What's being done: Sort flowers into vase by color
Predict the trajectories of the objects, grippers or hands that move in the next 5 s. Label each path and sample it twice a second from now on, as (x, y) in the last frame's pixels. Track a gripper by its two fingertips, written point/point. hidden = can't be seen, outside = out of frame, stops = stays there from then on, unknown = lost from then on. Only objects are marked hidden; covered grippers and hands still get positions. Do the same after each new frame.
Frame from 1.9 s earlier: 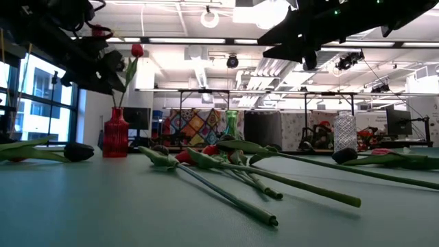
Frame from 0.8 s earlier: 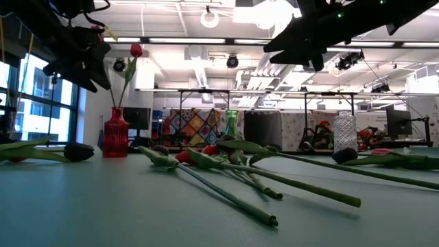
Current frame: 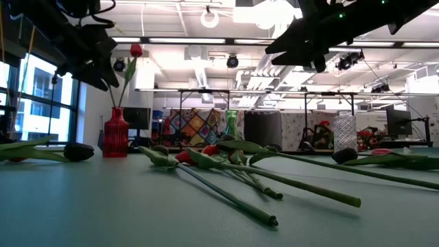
red tulip: (412, 158) (412, 158) (412, 158) (412, 158) (412, 158) (412, 158) (412, 158) (412, 158) (412, 159) (414, 161) (400, 161)
black tulip: (388, 160) (388, 160) (388, 160) (388, 160) (388, 160) (388, 160) (388, 160) (390, 162) (376, 163) (357, 164) (357, 164)
robot's left gripper: (107, 90)/(117, 87) (111, 71)/(121, 68) (121, 60)/(130, 58) (129, 70)/(138, 66) (136, 44)/(142, 37) (128, 55)/(132, 47) (130, 72)/(133, 67) (135, 82)/(139, 79) stops
robot's right gripper: (266, 53)/(272, 63) (266, 53)/(271, 63) (266, 52)/(271, 62) (266, 53)/(272, 63) (267, 56)/(273, 66) (288, 89)/(294, 97) (368, 138)/(377, 138) (398, 156)/(405, 156) (374, 144)/(380, 144) (396, 155)/(408, 152) (378, 158)/(387, 157)

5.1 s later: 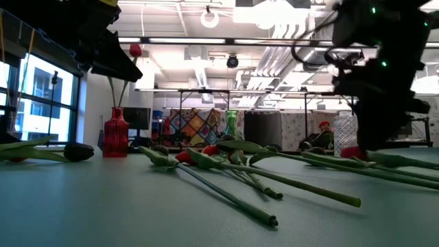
red tulip: (388, 159) (388, 161) (388, 163) (386, 163) (350, 127) (296, 72) (251, 26) (239, 14) (226, 16) stops
black tulip: (357, 164) (357, 164) (357, 164) (353, 164) (343, 165) (309, 165) (282, 164) stops
black tulip: (302, 160) (302, 160) (302, 160) (302, 160) (302, 160) (285, 163) (272, 165) stops
orange tulip: hidden (369, 161) (368, 161) (368, 161) (388, 160) stops
robot's left gripper: (138, 79)/(142, 76) (138, 79)/(142, 76) (137, 80)/(141, 77) (137, 80)/(142, 77) (145, 79)/(149, 74) (172, 63)/(176, 56) (191, 38)/(194, 28) (207, 37)/(210, 26) (227, 41)/(230, 32) (221, 50)/(227, 38) (225, 41)/(228, 31)
robot's right gripper: (362, 150)/(370, 151) (365, 146)/(373, 147) (356, 163)/(362, 163) (355, 169)/(358, 169) (316, 123)/(316, 123) (259, 42)/(259, 42) outside outside outside outside outside

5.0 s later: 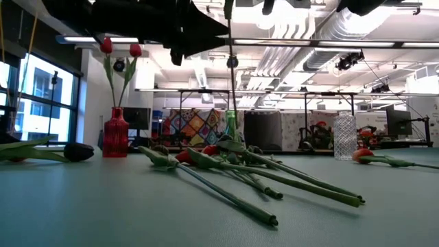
red tulip: (229, 15) (228, 14) (217, 14) (206, 14) (157, 19) (132, 19) (125, 17) (125, 17) (124, 19) (126, 25) (123, 38)
robot's left gripper: (225, 41)/(228, 31) (228, 23)/(229, 17) (233, 14)/(234, 10) (209, 23)/(209, 23) outside outside outside (131, 19)/(131, 19) (127, 28)/(127, 28) (128, 36)/(128, 36) (121, 51)/(122, 51)
robot's right gripper: outside outside outside outside (247, 18)/(255, 26) (267, 14)/(269, 27) outside outside/(290, 14) (289, 1)/(288, 16) (290, 9)/(290, 23) (291, 13)/(291, 27)

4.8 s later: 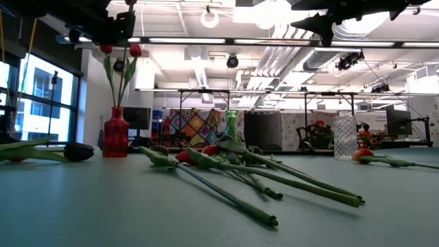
red tulip: (128, 29) (116, 52) (114, 54) (113, 55) stops
red tulip: (250, 172) (250, 172) (250, 172) (250, 172) (250, 172) (250, 172) (250, 172) (250, 172) (250, 172) (233, 154) (207, 74)
black tulip: (281, 165) (281, 165) (281, 165) (281, 165) (281, 165) (281, 165) (281, 165) (281, 165) (281, 165) (297, 164) (300, 166)
black tulip: (274, 165) (274, 165) (274, 165) (274, 165) (274, 165) (274, 165) (274, 165) (274, 165) (274, 165) (289, 164) (292, 164)
orange tulip: (239, 170) (239, 170) (239, 170) (239, 170) (239, 170) (239, 170) (239, 170) (239, 170) (239, 170) (255, 167) (259, 167)
robot's left gripper: (129, 45)/(129, 45) (119, 58)/(124, 58) (122, 48)/(132, 46) (123, 26)/(137, 22) outside outside (148, 1)/outside outside outside stops
robot's right gripper: (291, 11)/(291, 25) (292, 13)/(291, 27) (292, 12)/(291, 27) (293, 15)/(292, 30) (334, 86)/(344, 95) (316, 92)/(327, 105) (235, 88)/(241, 98) (197, 126)/(205, 133) (198, 157)/(207, 162) (197, 154)/(198, 155) (189, 69)/(189, 69)

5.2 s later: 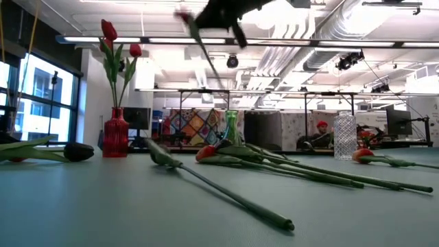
red tulip: (196, 36) (199, 14) (204, 12) (221, 12) (222, 12) (215, 12) (167, 14) (146, 26) (132, 28) (128, 38) (127, 42)
robot's left gripper: outside outside outside outside outside outside outside (148, 25)/(148, 25) (135, 19)/(135, 19) (129, 34)/(129, 34) (127, 39)/(128, 39)
robot's right gripper: (192, 27)/(192, 27) outside outside outside outside outside outside outside outside stops

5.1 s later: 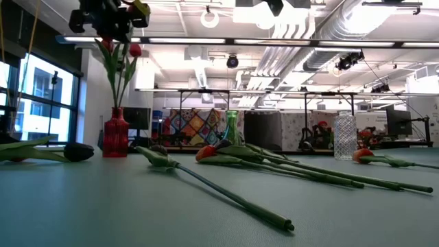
red tulip: (127, 43) (134, 43) (132, 43) (132, 48) (137, 52) (141, 57) (146, 64) stops
robot's left gripper: (127, 41)/(130, 41) (128, 35)/(140, 33) (126, 29)/(137, 26) (125, 41)/(137, 36) (127, 49)/(139, 44) (126, 45)/(137, 39) (126, 45)/(136, 39) (128, 38)/(138, 32) (121, 21)/(130, 15) (117, 11)/(124, 4) outside
robot's right gripper: outside outside outside outside/(252, 1) outside/(256, 6) outside/(256, 3) outside/(256, 3) outside/(256, 4) (264, 17)/(265, 27) (266, 57)/(270, 65) (269, 97)/(277, 105)

